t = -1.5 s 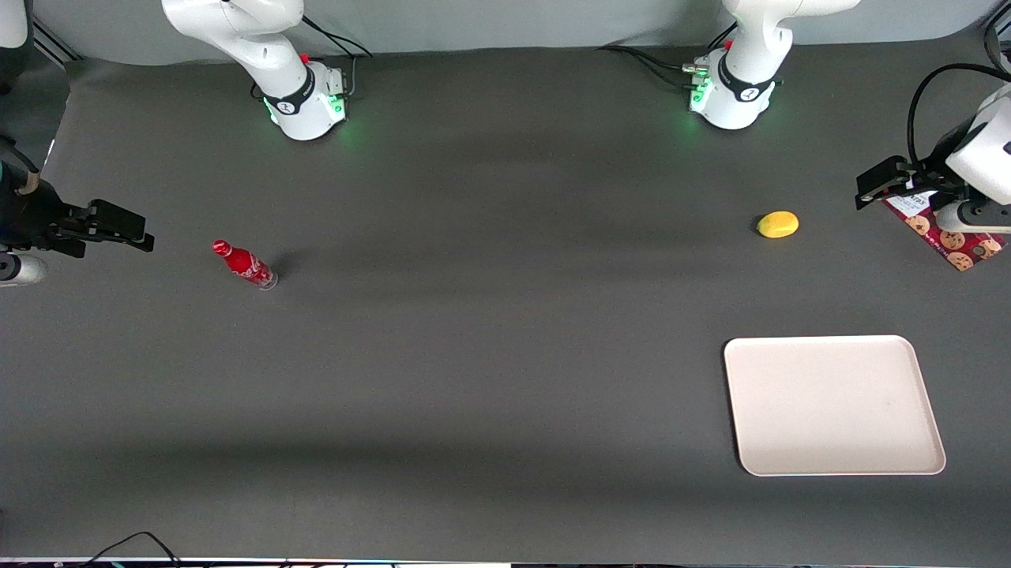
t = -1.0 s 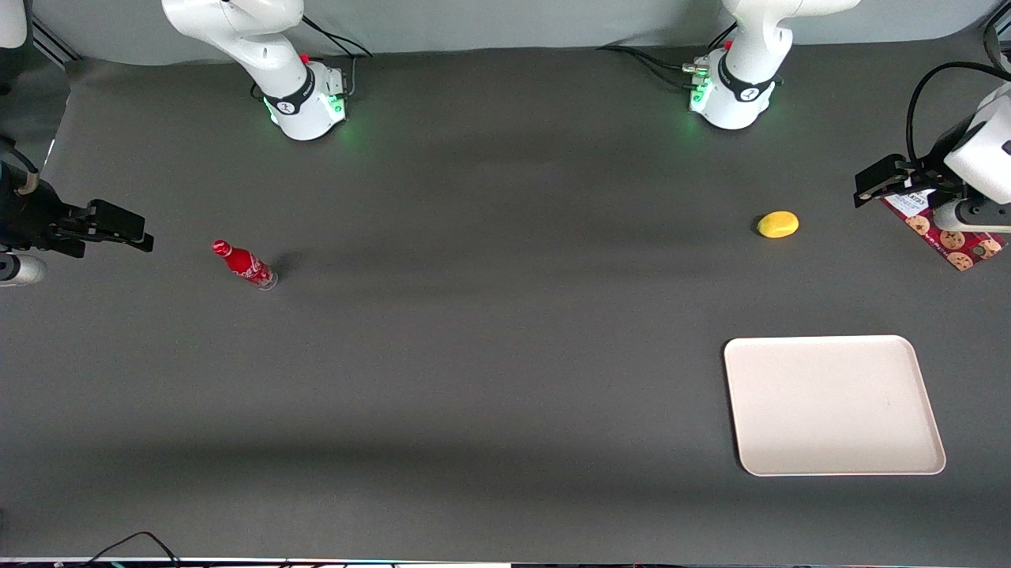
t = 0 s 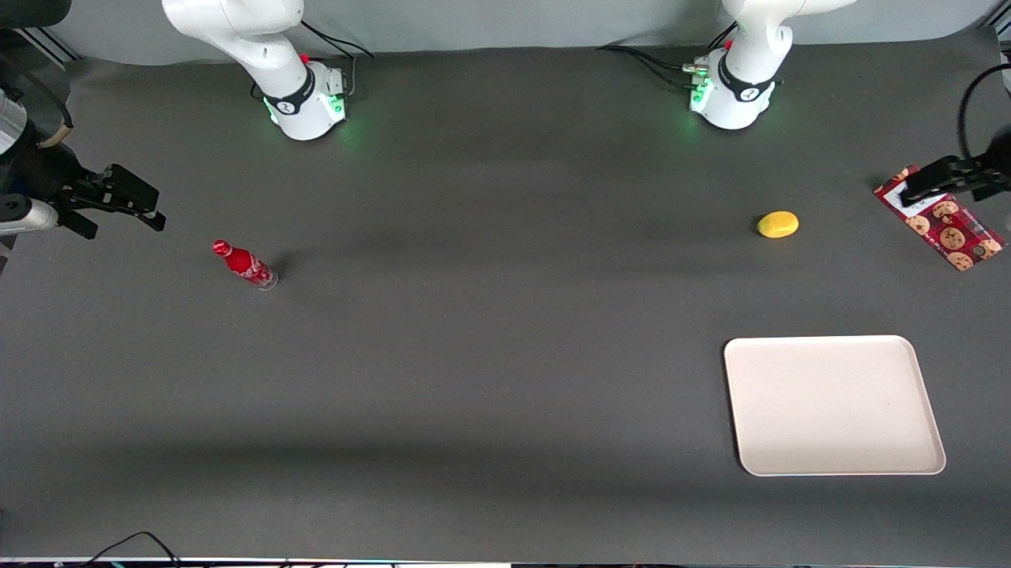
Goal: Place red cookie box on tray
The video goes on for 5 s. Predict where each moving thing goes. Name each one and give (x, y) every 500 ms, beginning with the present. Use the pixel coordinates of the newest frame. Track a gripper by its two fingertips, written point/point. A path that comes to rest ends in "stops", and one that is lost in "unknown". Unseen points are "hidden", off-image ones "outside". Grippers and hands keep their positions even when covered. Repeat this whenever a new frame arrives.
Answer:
red cookie box: (940, 218) (940, 218) (940, 218) (940, 218) (940, 218) (941, 218) (944, 218) (955, 219) (983, 224) hidden (1009, 248)
gripper: (902, 205)/(968, 200) outside outside (973, 193)/(1008, 176) (944, 214)/(974, 197) (929, 221)/(957, 205) (929, 219)/(941, 213) (942, 219)/(945, 218) outside outside outside

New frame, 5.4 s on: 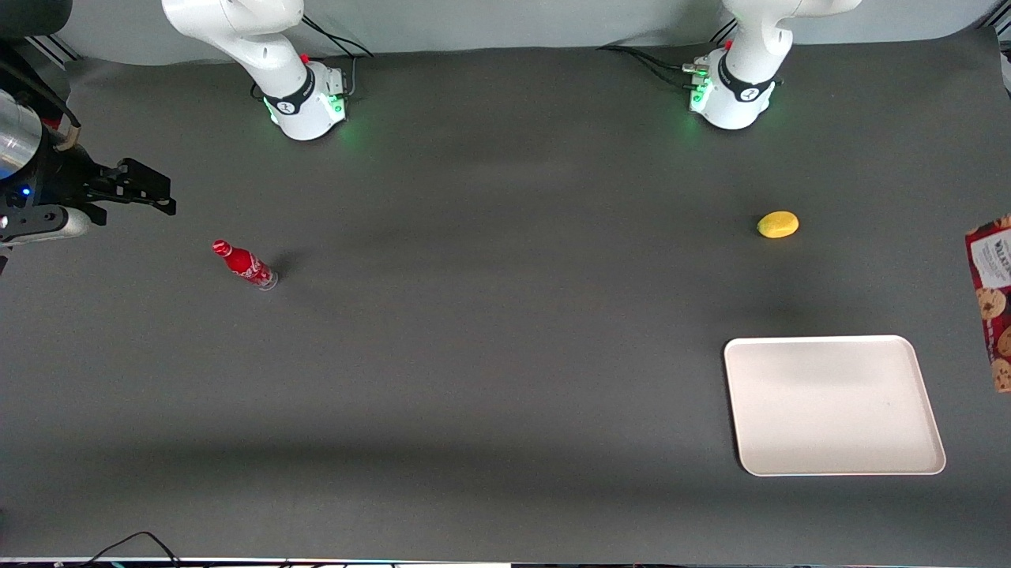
red cookie box: (1009, 303) (979, 341) (949, 379) (931, 392) (917, 397) stops
gripper: (1009, 302)/outside (947, 358)/(951, 358) (933, 380)/(937, 380) (920, 393)/(923, 393) (907, 394)/(911, 394) (903, 397)/(912, 397) (894, 405)/(940, 405) (916, 411)/(968, 408) (933, 378)/(988, 372) (924, 286)/(989, 283) (885, 260)/(948, 259)

